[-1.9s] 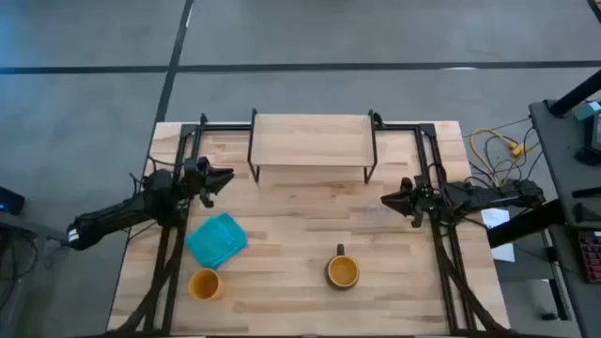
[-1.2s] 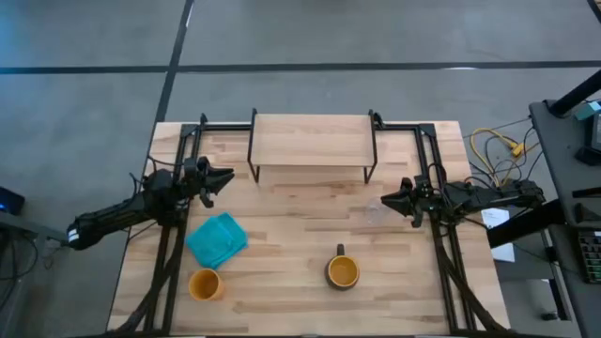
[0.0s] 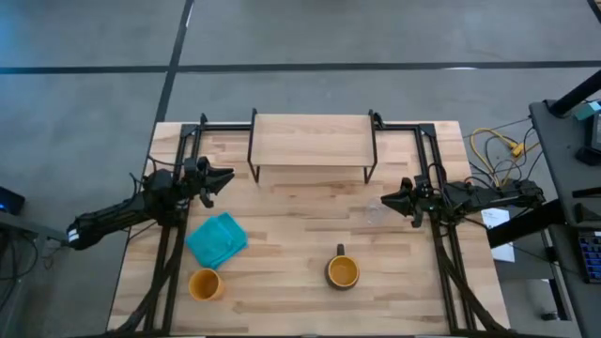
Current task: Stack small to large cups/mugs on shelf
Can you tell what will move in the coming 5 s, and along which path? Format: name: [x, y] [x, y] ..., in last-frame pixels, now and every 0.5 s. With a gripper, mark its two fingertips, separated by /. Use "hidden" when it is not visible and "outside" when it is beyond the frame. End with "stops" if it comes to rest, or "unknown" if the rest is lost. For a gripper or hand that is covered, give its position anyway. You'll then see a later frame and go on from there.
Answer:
robot's left gripper: [237, 174]/[237, 177] [237, 174]/[237, 177] [237, 174]/[237, 177] [236, 172]/[237, 176] [220, 162]/[218, 166] [217, 186]/[215, 190] [181, 201]/[180, 205] [190, 205]/[190, 209] [208, 207]/[207, 212] [208, 230]/[206, 235] [212, 254]/[210, 259]
robot's right gripper: [381, 200]/[380, 198] [381, 200]/[380, 198] [381, 200]/[380, 198] [381, 198]/[381, 196] [385, 178]/[385, 177] [385, 178]/[385, 177] [385, 178]/[385, 178] [381, 182]/[381, 181] stops

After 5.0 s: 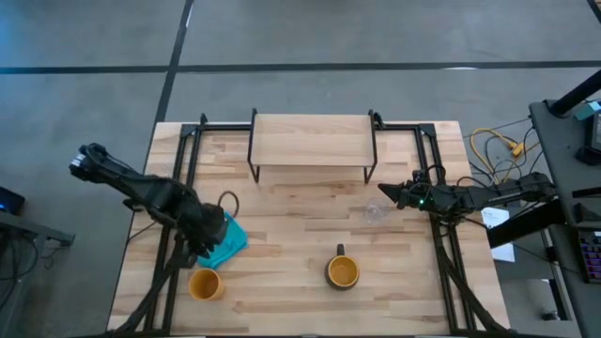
orange plastic cup: [206, 284] [206, 284] [206, 284] [206, 285] [206, 285] [206, 280] [202, 252] [225, 206] [254, 162] [259, 145] [263, 128]
robot's left gripper: [212, 254]/[210, 259] [211, 263]/[209, 269] [211, 270]/[209, 276] [214, 267]/[212, 273] [213, 272]/[211, 277] [207, 269]/[206, 273] [200, 242]/[200, 242] [229, 191]/[229, 191] [258, 144]/[258, 144] [265, 126]/[265, 126] [256, 116]/[256, 116]

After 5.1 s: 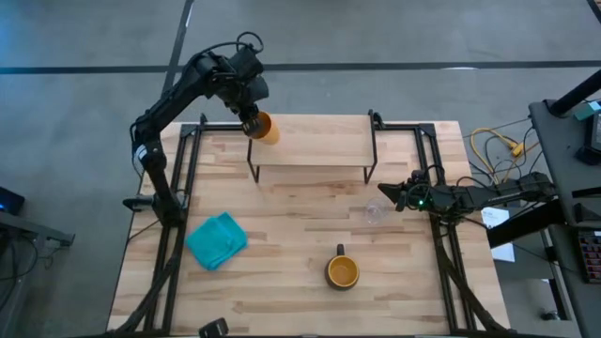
robot's left gripper: [256, 118]/[256, 118] [257, 118]/[257, 118] [258, 119]/[258, 119] [256, 123]/[256, 123] [255, 123]/[255, 123] [255, 123]/[255, 123] [255, 119]/[256, 122] [256, 112]/[258, 115] [260, 104]/[262, 107] [261, 107]/[262, 111] [251, 103]/[252, 107]
robot's right gripper: [377, 185]/[378, 184] [377, 185]/[378, 184] [377, 185]/[378, 184] [377, 185]/[378, 184] [377, 185]/[378, 184] [377, 185]/[378, 184] [377, 185]/[378, 184] [377, 185]/[378, 184] [386, 180]/[385, 178] [371, 187]/[370, 185] [346, 201]/[347, 197]

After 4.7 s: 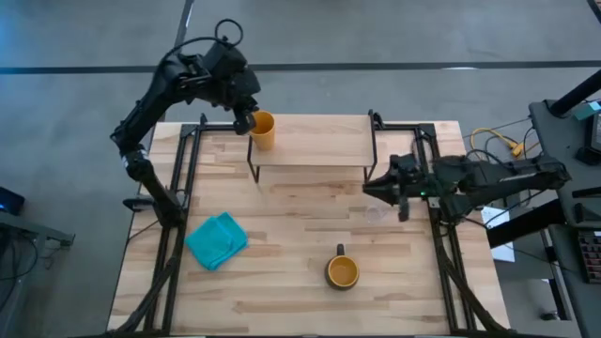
dark mug with yellow interior: [342, 270] [342, 270] [342, 270] [342, 270] [342, 270] [342, 270] [342, 270] [342, 270] [340, 270] [333, 261] [326, 233]
robot's right gripper: [361, 190]/[361, 186] [345, 211]/[346, 207] [357, 251]/[360, 247] [349, 258]/[352, 253] [348, 256]/[351, 252] [347, 260]/[350, 255] [346, 260]/[348, 255] [348, 260]/[350, 255] [349, 257]/[349, 257] [339, 247]/[339, 247] [332, 215]/[332, 215]

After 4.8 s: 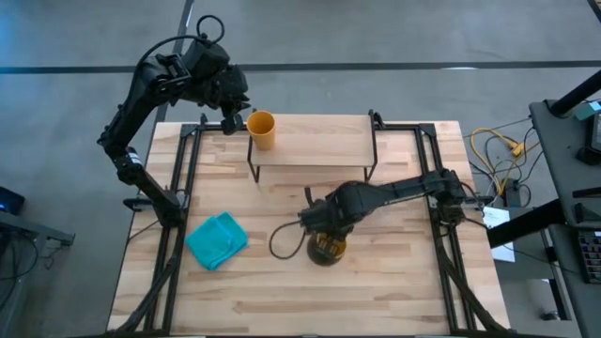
dark mug with yellow interior: [327, 247] [324, 213] [321, 179] [319, 151] [321, 146] [322, 141] [324, 142] [324, 144] stops
robot's left gripper: [248, 102]/[250, 106] [253, 111]/[254, 115] [266, 122]/[267, 125] [282, 123]/[282, 127] [293, 127]/[294, 131] [296, 128]/[297, 132] [280, 111]/[281, 115] [257, 93]/[259, 97] [254, 90]/[256, 94] [256, 93]/[258, 97] [263, 114]/[265, 117]
robot's right gripper: [335, 230]/[336, 229] [326, 191]/[326, 191] [329, 162]/[329, 161] [333, 135]/[333, 135] [333, 125]/[333, 125] [330, 125]/[330, 125] [336, 129]/[336, 129] [335, 131]/[335, 130] [331, 132]/[331, 132] stops

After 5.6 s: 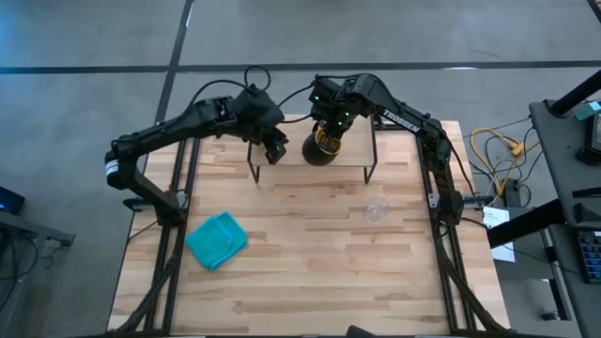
dark mug with yellow interior: [321, 146] [321, 146] [321, 146] [320, 146] [320, 145] [320, 145] [320, 145] [320, 146] [318, 146] [321, 151] [316, 177]
robot's left gripper: [286, 138]/[288, 141] [300, 143]/[301, 146] [303, 148]/[305, 151] [304, 147]/[306, 150] [304, 147]/[306, 149] [304, 147]/[306, 150] [304, 148]/[306, 151] [305, 148]/[306, 150] [301, 141]/[302, 144] [292, 135]/[294, 138] [265, 117]/[266, 121]
robot's right gripper: [329, 133]/[329, 132] [329, 133]/[330, 132] [328, 134]/[328, 134] [327, 134]/[327, 134] [326, 132]/[326, 131] [326, 131]/[326, 131] [326, 131]/[326, 131] [326, 132]/[326, 132] [325, 132]/[325, 132] [327, 135]/[327, 134] [321, 168]/[321, 168]

